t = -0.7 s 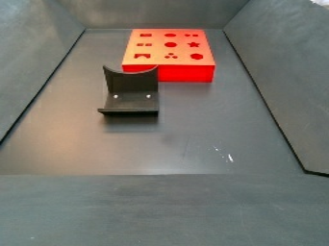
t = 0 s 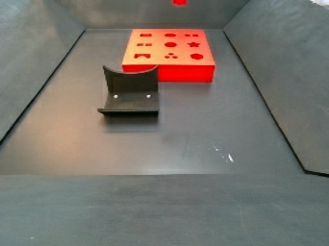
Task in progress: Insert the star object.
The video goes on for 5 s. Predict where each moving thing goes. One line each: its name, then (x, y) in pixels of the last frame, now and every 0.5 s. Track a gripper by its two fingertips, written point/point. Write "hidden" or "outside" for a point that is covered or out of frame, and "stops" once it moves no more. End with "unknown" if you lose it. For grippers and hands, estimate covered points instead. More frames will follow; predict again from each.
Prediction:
red star peg: (180, 2) (185, 8) (191, 14) (193, 19) (194, 24) (195, 26) (196, 26) (196, 29) (195, 35) (196, 39) (196, 41)
robot gripper: outside outside (187, 7)/(202, 9) (188, 10)/(202, 12) (189, 15)/(202, 17) (189, 18)/(203, 20) (190, 18)/(203, 21) (190, 22)/(203, 24) (190, 29)/(203, 31) (190, 34)/(203, 36) (191, 35)/(203, 37)

